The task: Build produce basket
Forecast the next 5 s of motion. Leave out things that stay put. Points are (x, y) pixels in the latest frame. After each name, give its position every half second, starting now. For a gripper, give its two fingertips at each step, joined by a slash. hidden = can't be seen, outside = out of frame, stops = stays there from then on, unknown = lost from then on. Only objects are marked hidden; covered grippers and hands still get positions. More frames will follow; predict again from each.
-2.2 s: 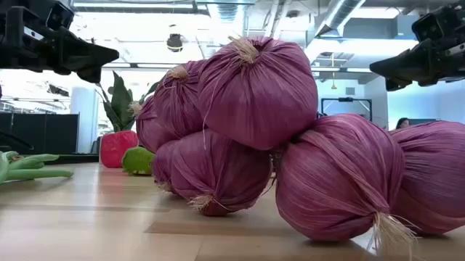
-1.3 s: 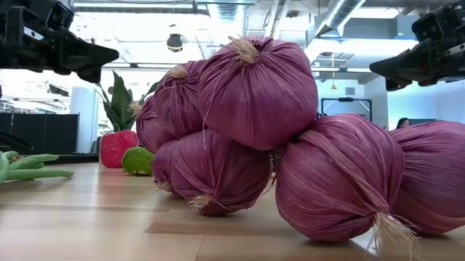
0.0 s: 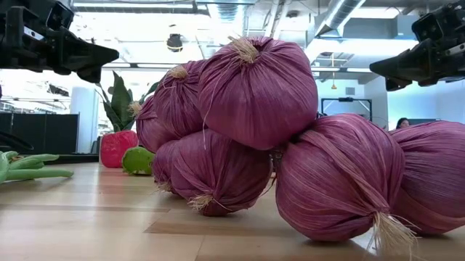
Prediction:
robot's left gripper: (116, 56)/(116, 56) (116, 56)/(116, 56) (116, 56)/(116, 56) (116, 56)/(116, 56) (116, 56)/(116, 56) (117, 56)/(117, 56) (117, 56)/(117, 56) (117, 56)/(117, 56) (120, 59)/(119, 58) (124, 56)/(117, 43) (122, 33)/(118, 24)
robot's right gripper: (373, 70)/(371, 71) (373, 70)/(371, 71) (373, 70)/(371, 71) (373, 70)/(371, 71) (373, 70)/(371, 71) (373, 68)/(371, 69) (372, 62)/(371, 64) (372, 59)/(371, 61) (371, 54)/(370, 57) outside outside

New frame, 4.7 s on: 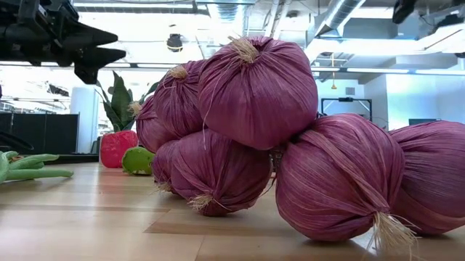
green leafy vegetable: hidden hidden hidden hidden hidden hidden hidden hidden (405, 56) (312, 6) (251, 15)
robot's left gripper: (124, 51)/(117, 37) (121, 36)/(119, 27) (114, 56)/(113, 49) (71, 76)/(72, 72) (75, 82)/(76, 78) stops
robot's right gripper: outside outside/(354, 3) (414, 43)/(425, 50) outside outside outside outside outside (411, 36)/(412, 36) outside (259, 17)/(260, 17)

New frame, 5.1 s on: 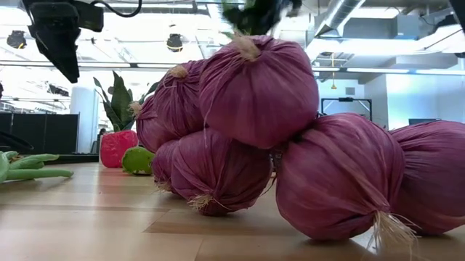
green leafy vegetable: (240, 18) (229, 18) (238, 14) (249, 16) hidden hidden hidden hidden hidden hidden hidden
robot's right gripper: (255, 36)/(255, 36) (238, 45)/(238, 45) outside (252, 34)/(253, 34) (247, 87)/(247, 87) (243, 105)/(243, 105) (249, 115)/(249, 115) (246, 114)/(253, 115) (252, 82)/(264, 82) (246, 69)/(256, 69) (305, 34)/(313, 43)

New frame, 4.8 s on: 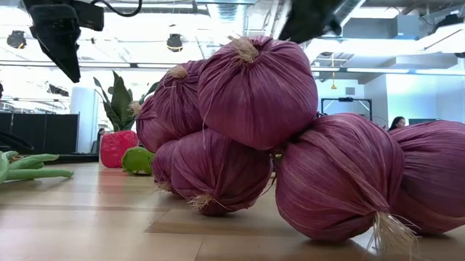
robot's left gripper: (77, 82)/(77, 78) (75, 82)/(75, 78) (74, 82)/(76, 77) (74, 82)/(76, 78) (75, 82)/(76, 78) (77, 82)/(76, 78) (78, 82)/(75, 78) (78, 82)/(75, 78) (78, 82)/(75, 78) (77, 82)/(76, 78) (125, 60)/(125, 51)
robot's right gripper: (274, 41)/(282, 45) (327, 35)/(336, 46) (338, 51)/(347, 64) (303, 50)/(312, 68) (408, 103)/(427, 111) (448, 116)/outside (411, 148)/(450, 149) (436, 177)/outside (464, 187)/outside (403, 135)/(410, 135) (304, 4)/(309, 7)

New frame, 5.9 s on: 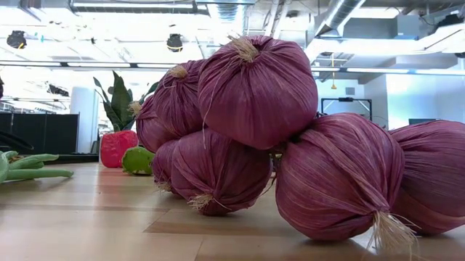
green onion bunch: hidden hidden hidden (232, 4) (220, 3) (205, 16) (189, 29) (186, 34) (187, 37) (187, 40) (185, 46)
robot's left gripper: outside outside outside outside outside outside (229, 15)/(229, 15) (182, 22)/(182, 21) (167, 34)/(167, 34) (187, 63)/(187, 63) (185, 66)/(185, 66)
robot's right gripper: outside outside outside outside outside outside outside outside outside outside (402, 68)/(402, 68)

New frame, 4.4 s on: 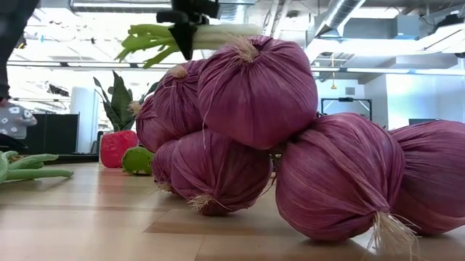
green onion bunch: (187, 39) (185, 45) (185, 65) hidden hidden hidden hidden hidden hidden hidden hidden
robot's left gripper: (188, 60)/(188, 60) (186, 65)/(185, 65) (183, 95)/(182, 95) (189, 119)/(188, 119) (205, 115)/(204, 115) (215, 116)/(215, 116) (222, 107)/(211, 114) (226, 88)/(214, 98) (206, 44)/(198, 56) outside outside
robot's right gripper: outside (389, 53)/(389, 53) (412, 82)/(412, 82) (411, 81)/(411, 81) (407, 79)/(407, 79) (407, 79)/(407, 79) (406, 77)/(406, 77) (405, 76)/(405, 76) (404, 74)/(404, 75) (370, 97)/(373, 97) (339, 84)/(344, 85)

